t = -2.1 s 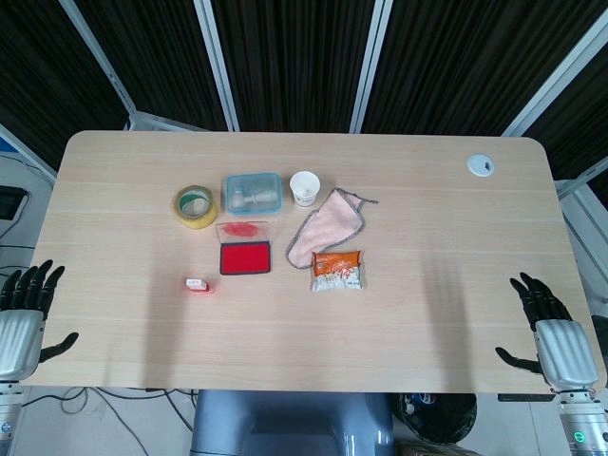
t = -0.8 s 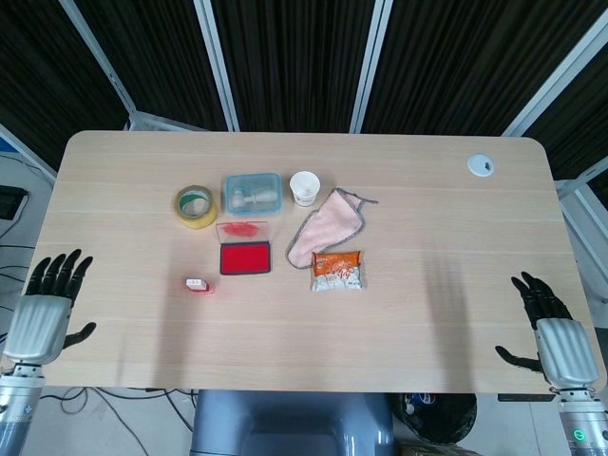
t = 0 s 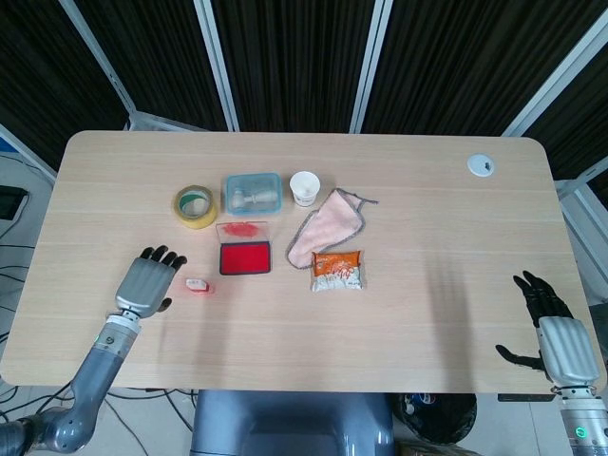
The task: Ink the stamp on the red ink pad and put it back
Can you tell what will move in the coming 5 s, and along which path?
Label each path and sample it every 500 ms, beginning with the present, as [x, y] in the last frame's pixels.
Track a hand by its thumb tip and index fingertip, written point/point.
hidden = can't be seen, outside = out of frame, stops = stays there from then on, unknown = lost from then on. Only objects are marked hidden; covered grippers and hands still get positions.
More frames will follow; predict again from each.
small white and red stamp: [197, 285] [197, 285] [197, 285] [197, 285] [197, 285] [197, 285] [205, 277] [219, 264] [231, 255] [235, 257] [236, 258]
left robot hand: [170, 300]/[185, 259] [186, 297]/[201, 263] [194, 294]/[207, 266] [195, 293]/[207, 268] [196, 292]/[208, 268] [197, 291]/[208, 269] [205, 282]/[215, 262] [219, 270]/[229, 250] [229, 261]/[239, 240] [233, 263]/[244, 242] [234, 264]/[246, 243]

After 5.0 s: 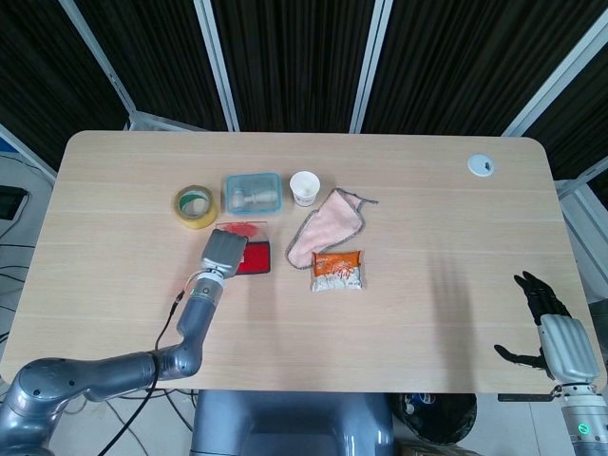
small white and red stamp: [236, 258] [236, 258] [236, 258] hidden hidden [237, 260] [207, 272] [195, 281] [199, 286] stops
left robot hand: [234, 264]/[246, 243] [235, 264]/[247, 243] [234, 264]/[247, 243] [234, 266]/[247, 245] [234, 267]/[247, 245] [235, 267]/[248, 245] [206, 278]/[218, 255] [194, 287]/[207, 264] [199, 292]/[212, 269] stops

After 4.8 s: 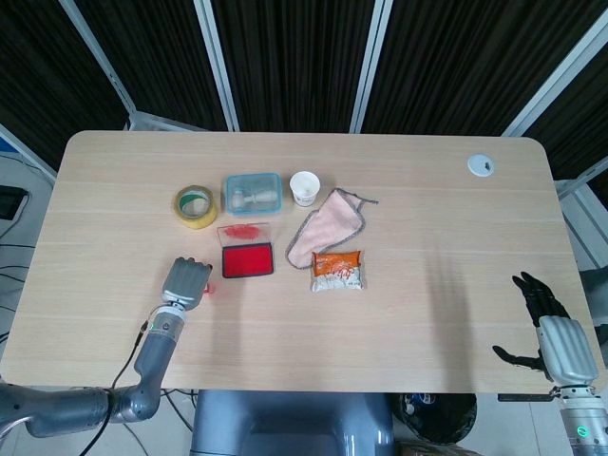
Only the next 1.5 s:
left robot hand: [198, 293]/[211, 267] [196, 294]/[209, 265] [194, 300]/[207, 259] [189, 303]/[204, 248]

